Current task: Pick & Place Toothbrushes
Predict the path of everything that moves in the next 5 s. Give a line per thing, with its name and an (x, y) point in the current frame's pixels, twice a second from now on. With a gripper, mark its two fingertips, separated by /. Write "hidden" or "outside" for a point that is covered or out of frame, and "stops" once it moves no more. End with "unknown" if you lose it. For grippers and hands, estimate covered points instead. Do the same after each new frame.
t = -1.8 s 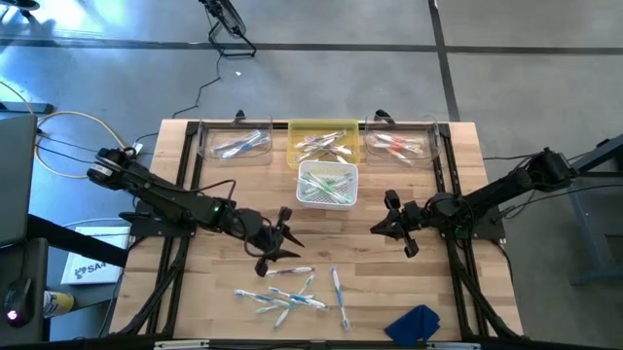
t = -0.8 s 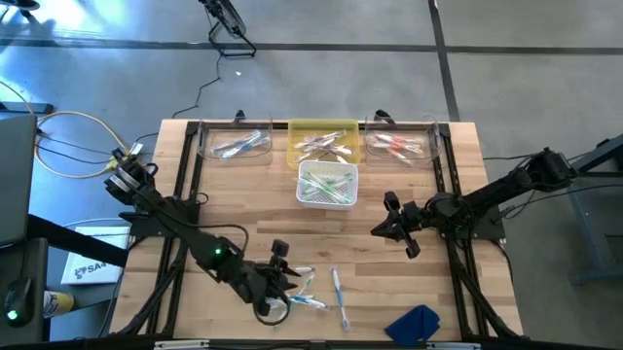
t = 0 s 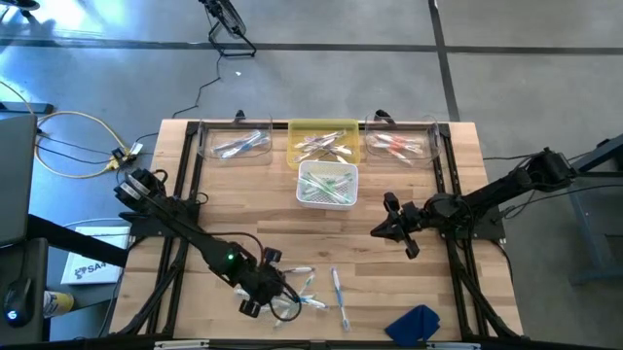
blue and white toothbrush: (297, 297) (296, 297) (295, 297) (295, 297) (294, 298) (294, 297) (298, 285) hidden hidden hidden (237, 135)
robot's left gripper: (278, 284)/(275, 292) (278, 291)/(275, 299) (283, 284)/(281, 292) (295, 286)/(292, 294) (297, 294)/(294, 302) (294, 294)/(293, 298) (301, 286)/(301, 287) (297, 243)/(297, 243) (273, 173)/(273, 174) (231, 132)/(231, 133) (234, 135)/(234, 135)

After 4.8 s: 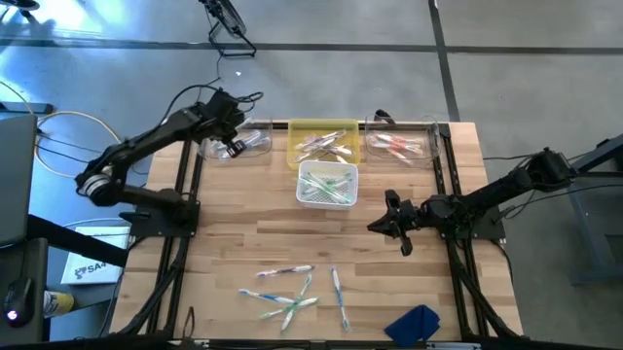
blue and white toothbrush: (237, 133) (238, 137) (240, 140) (241, 143) (241, 144) hidden hidden hidden (242, 145) stops
robot's left gripper: (233, 130)/(233, 131) (239, 138)/(239, 138) (237, 136)/(241, 143) (240, 133)/(245, 140) (241, 130)/(247, 137) (259, 128)/(262, 137) (289, 185)/(286, 196) (291, 216)/(287, 227) (294, 216)/(291, 228) (290, 233)/(286, 244) (286, 261)/(284, 272)
robot's right gripper: (368, 228)/(367, 227) (368, 228)/(367, 227) (368, 228)/(367, 227) (368, 228)/(367, 227) (368, 228)/(367, 227) (368, 228)/(367, 227) (368, 229)/(367, 228) (366, 221)/(366, 220) (366, 214)/(366, 213) stops

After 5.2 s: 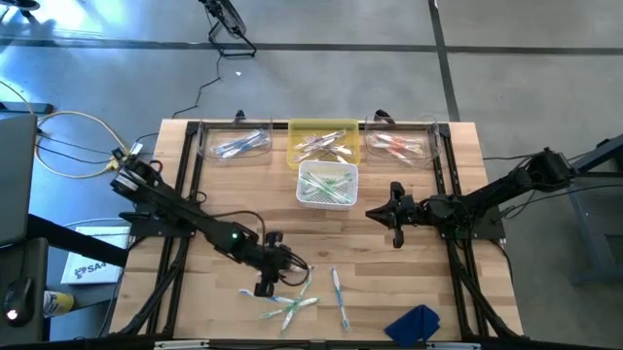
purple and white toothbrush: (285, 270) (285, 270) (285, 270) (288, 268) (292, 256) (301, 207) (309, 158) (315, 131) (318, 136) (320, 140) (320, 141)
robot's left gripper: (287, 266)/(285, 277) (288, 269)/(287, 279) (288, 268)/(288, 278) (289, 270)/(289, 271) (295, 260)/(295, 260) (307, 219)/(307, 219) (307, 143)/(307, 143) (316, 128)/(316, 128) (329, 127)/(329, 127) (325, 140)/(325, 140) (326, 139)/(327, 141)
robot's right gripper: (366, 214)/(366, 213) (366, 218)/(366, 217) (366, 218)/(366, 217) (366, 218)/(366, 217) (369, 230)/(369, 229) (371, 236)/(371, 235) (370, 237)/(370, 236) (369, 232)/(368, 231) stops

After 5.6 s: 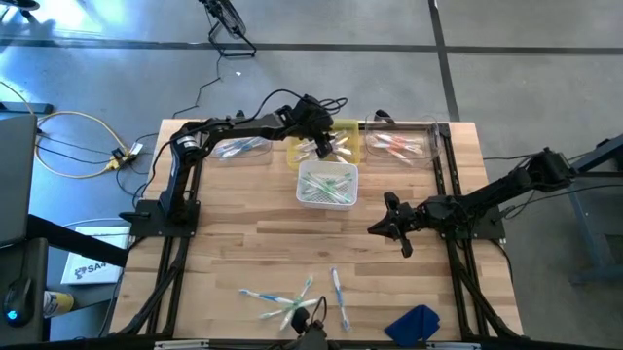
robot's left gripper: (331, 130)/(334, 137) (334, 131)/(336, 139) (351, 141)/(352, 151) (347, 171)/(346, 182) (343, 233)/(340, 243) (343, 232)/(340, 242) (343, 232)/(340, 242) (343, 232)/(340, 242) (342, 234)/(339, 243) (342, 233)/(339, 244) (336, 246)/(332, 256)

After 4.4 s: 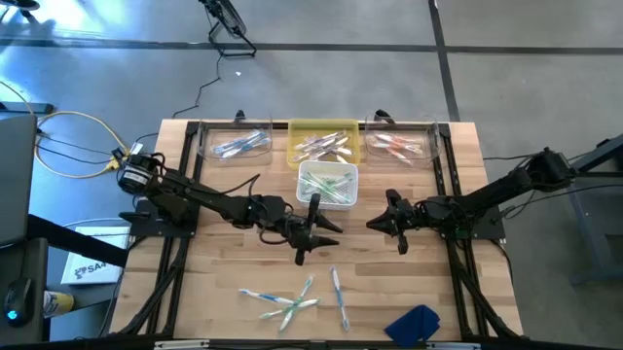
robot's left gripper: (343, 233)/(339, 244) (341, 239)/(337, 250) (317, 274)/(314, 282) (305, 296)/(305, 297) (280, 317)/(280, 317) (272, 303)/(271, 307) (269, 294)/(266, 305) (269, 288)/(268, 296) (269, 290)/(269, 291) (270, 259)/(270, 259) (263, 190)/(263, 190)

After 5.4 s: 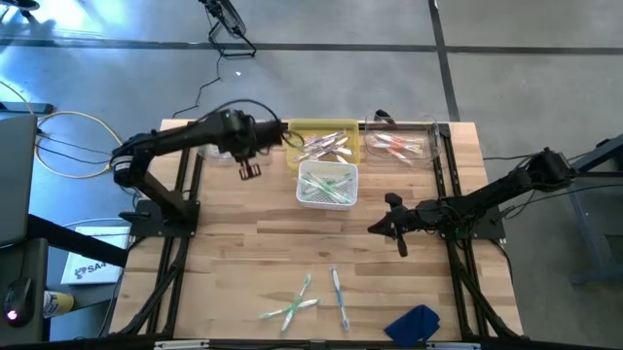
robot's left gripper: (244, 149)/(244, 150) (240, 133)/(240, 133) (234, 128)/(235, 128) (235, 139)/(236, 140) (238, 136)/(241, 140) (238, 135)/(244, 143) (248, 124)/(253, 132) (270, 131)/(271, 142) (289, 172)/(287, 185) (300, 196)/(299, 208) (298, 216)/(294, 228)

